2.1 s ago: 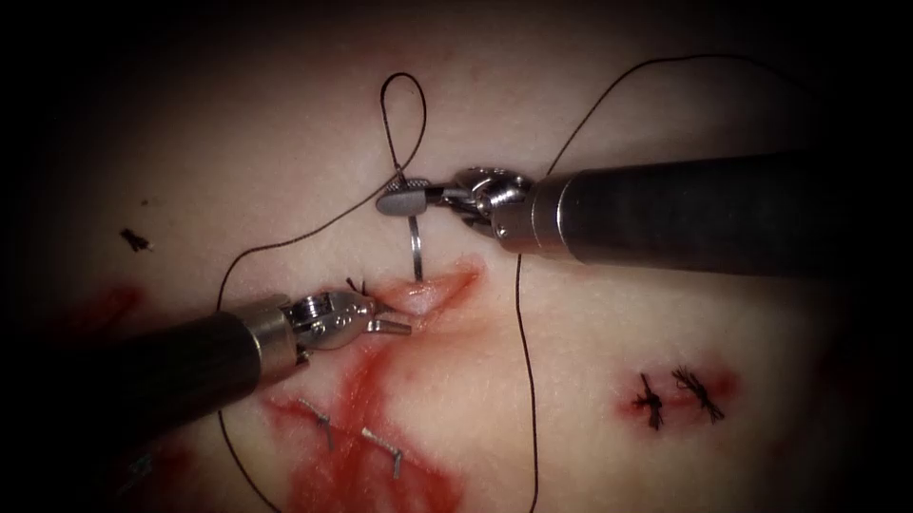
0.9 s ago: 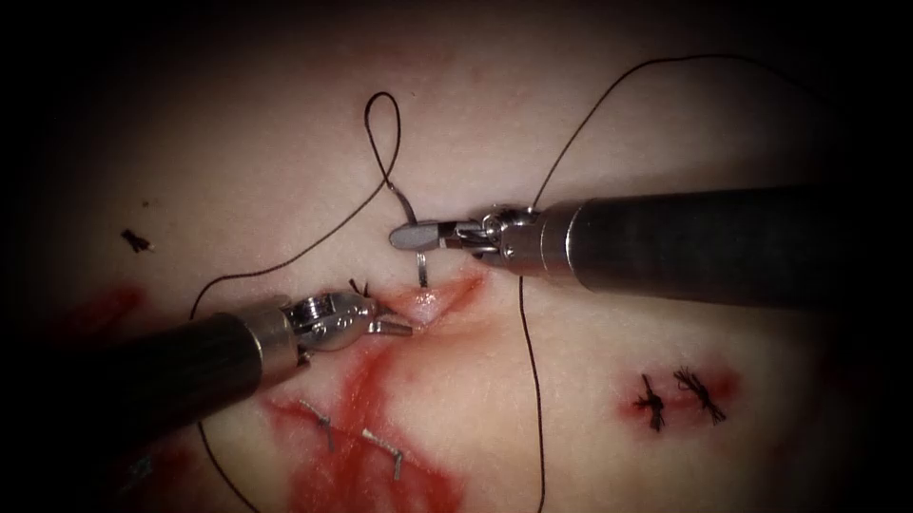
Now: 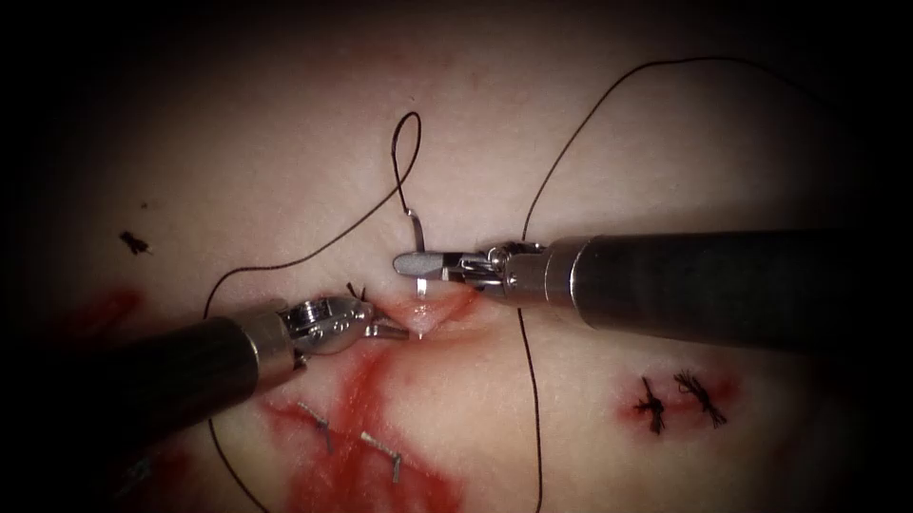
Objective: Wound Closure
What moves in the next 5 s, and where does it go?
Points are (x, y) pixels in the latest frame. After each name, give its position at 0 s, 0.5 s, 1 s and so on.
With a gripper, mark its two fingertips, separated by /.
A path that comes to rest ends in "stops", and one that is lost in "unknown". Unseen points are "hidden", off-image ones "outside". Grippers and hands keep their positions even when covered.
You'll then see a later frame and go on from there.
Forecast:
curved metal suture needle: (421, 274) (421, 277) (421, 273) (411, 285) (405, 280) (408, 256) (411, 232) (411, 221) stops
black suture thread: (328, 247) (329, 248) (330, 247) (328, 240) (328, 233) (329, 230) (330, 226) stops
left gripper: (401, 323)/(408, 335) (400, 326)/(407, 337) (399, 326)/(407, 337) (401, 309)/(407, 323) (402, 298)/(406, 315) stops
right gripper: (394, 264)/(397, 259) (393, 268)/(397, 264) (393, 267)/(398, 263) (390, 266)/(393, 250) (394, 262)/(395, 229) (404, 255)/(403, 207) (414, 248)/(412, 185) (402, 243)/(399, 175) (386, 236)/(382, 175) (384, 224)/(382, 181) (382, 212)/(382, 187)

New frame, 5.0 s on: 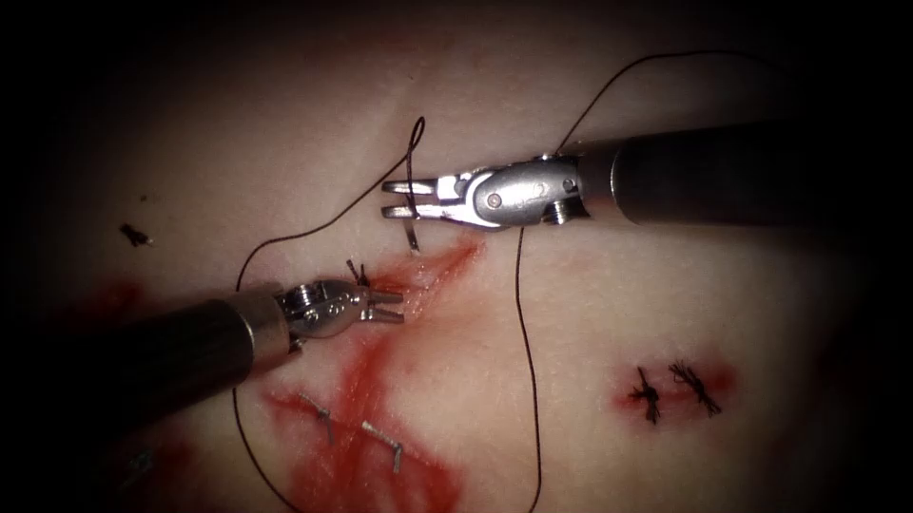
curved metal suture needle: (409, 214) (411, 222) (413, 228) (425, 230) (423, 233) (417, 245) (416, 254) (421, 258) (428, 261) (428, 256) (425, 228)
left gripper: (402, 298)/(404, 318) (403, 299)/(405, 320) (405, 303)/(405, 322) (403, 307)/(407, 324) (404, 311)/(409, 326) (404, 313)/(408, 327) (402, 319)/(407, 333) (397, 316)/(402, 332) (404, 305)/(405, 325) stops
right gripper: (382, 212)/(382, 187) (383, 196)/(386, 174) (383, 197)/(389, 178) (399, 197)/(405, 184) (400, 205)/(404, 198) (396, 239)/(400, 233) (395, 260)/(398, 254) (397, 274)/(399, 268) (402, 269)/(407, 265) (404, 274)/(408, 268) (402, 249)/(414, 209)

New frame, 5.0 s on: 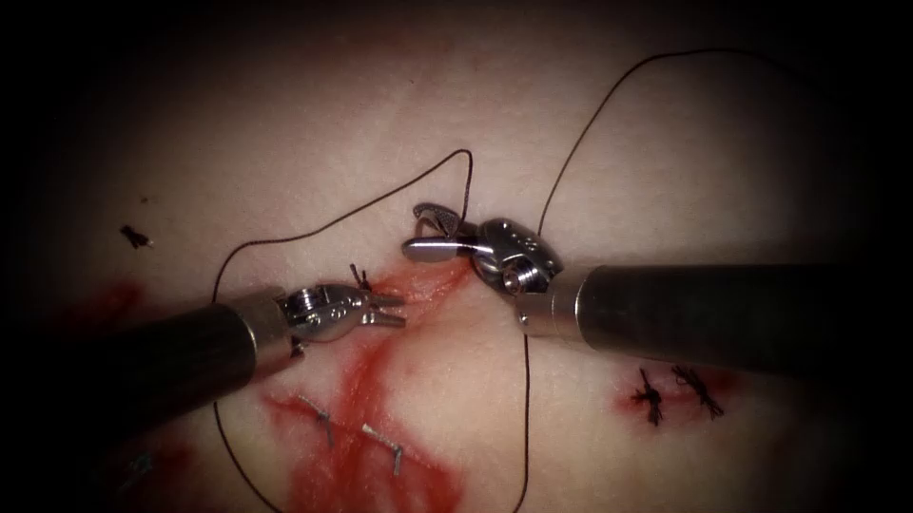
black suture thread: (345, 217) (341, 217) (341, 214) (340, 211) (339, 208) (338, 205) (340, 206) (345, 222) (347, 230) (347, 234) (348, 238)
left gripper: (405, 301)/(405, 322) (405, 302)/(405, 323) (405, 302)/(405, 323) (405, 302)/(405, 323) (405, 302)/(405, 323) (405, 302)/(405, 324) (404, 303)/(404, 325) (404, 306)/(405, 326) (405, 312)/(406, 329) (407, 318)/(407, 335) (409, 324)/(408, 340)
right gripper: (402, 249)/(414, 209) (424, 269)/(412, 209) (415, 245)/(408, 178) (408, 242)/(403, 176) (401, 239)/(399, 174) (395, 229)/(395, 173) (394, 200)/(396, 177) (404, 197)/(410, 180) (407, 199)/(413, 186) (404, 204)/(411, 193) (402, 210)/(408, 201)

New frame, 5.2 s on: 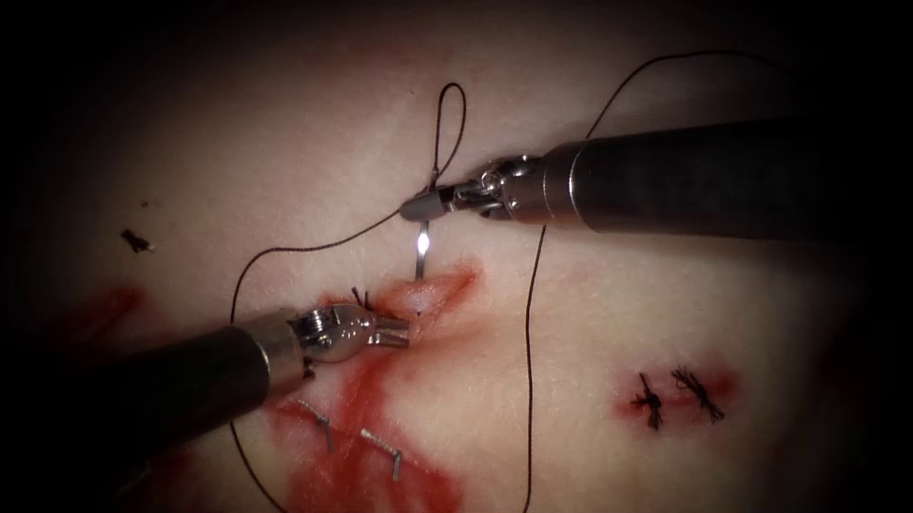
curved metal suture needle: (424, 239) (422, 239) (418, 248) (418, 276) (424, 279) (405, 248) (413, 241) (414, 242) (415, 239) (417, 239) (425, 237)
black suture thread: (348, 239) (348, 239) (347, 239) (352, 200) (355, 200) (340, 192) (348, 189) (348, 192) stops
left gripper: (409, 326)/(408, 342) (405, 339)/(408, 352) stops
right gripper: (401, 212)/(407, 204) (398, 212)/(404, 204) (395, 219)/(401, 211) (387, 295)/(389, 288) (394, 294)/(397, 286) (347, 248)/(352, 214) (407, 233)/(399, 184) (418, 261)/(401, 198) (421, 238)/(408, 184) (414, 216)/(411, 197) (418, 199)/(421, 183)

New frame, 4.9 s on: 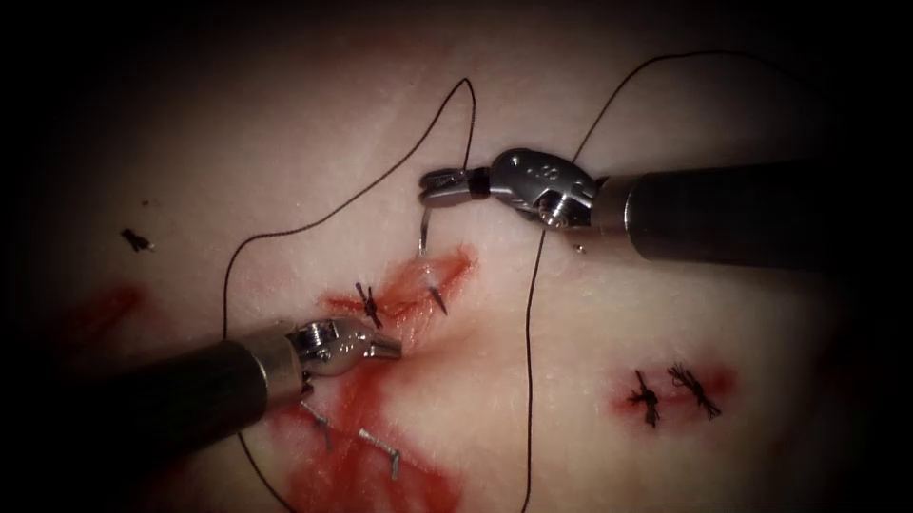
curved metal suture needle: (425, 237) (425, 239) (425, 260) (425, 280) (426, 284) (425, 278) (425, 276) (425, 274) (424, 272) (414, 278) (411, 309)
black suture thread: (352, 198) (342, 188) (338, 198) (333, 207) (332, 207) (332, 204) (333, 203) (334, 202) (333, 203) (331, 210) (337, 227)
left gripper: (401, 342)/(401, 355) (399, 343)/(399, 356) (395, 344)/(395, 357) (391, 345)/(391, 357) (388, 327)/(388, 350) (426, 296)/(428, 335) (447, 286)/(448, 326) (459, 281)/(458, 325) (472, 294)/(473, 309) (465, 309)/(468, 327) (459, 348)/(461, 368)
right gripper: (419, 198)/(421, 181) (414, 205)/(421, 192) (405, 228)/(407, 207) (396, 251)/(393, 221) (428, 239)/(426, 205) (462, 222)/(460, 186) (462, 229)/(459, 190) (455, 231)/(452, 192) (457, 223)/(453, 190) (467, 195)/(468, 186) (461, 213)/(463, 205)

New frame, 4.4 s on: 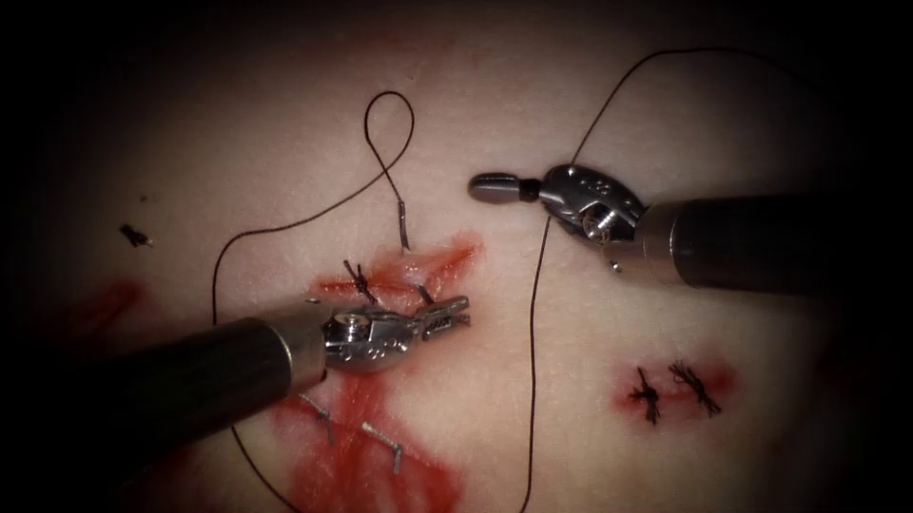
curved metal suture needle: (415, 272) (412, 302) (402, 299) (392, 249) (395, 222) (400, 225) (405, 228) (419, 242) (425, 248) (429, 249) (434, 250)
black suture thread: (330, 207) (336, 224) (338, 234) (339, 235) (343, 232) (344, 226) (345, 219) stops
left gripper: (466, 301)/(469, 319) (460, 340)/(462, 360) (450, 342)/(451, 365) (441, 295)/(442, 320) (445, 270)/(447, 292) (450, 270)/(452, 292) (455, 271)/(456, 292) (466, 284)/(468, 304) (472, 288)/(474, 308) (455, 283)/(457, 323) (438, 277)/(440, 338)
right gripper: (468, 191)/(469, 182) (463, 210)/(464, 201) (455, 227)/(455, 209) (452, 230)/(449, 200) (456, 220)/(453, 195) (459, 221)/(454, 199) (462, 222)/(455, 202) (432, 235)/(422, 215) (412, 232)/(399, 214) stops

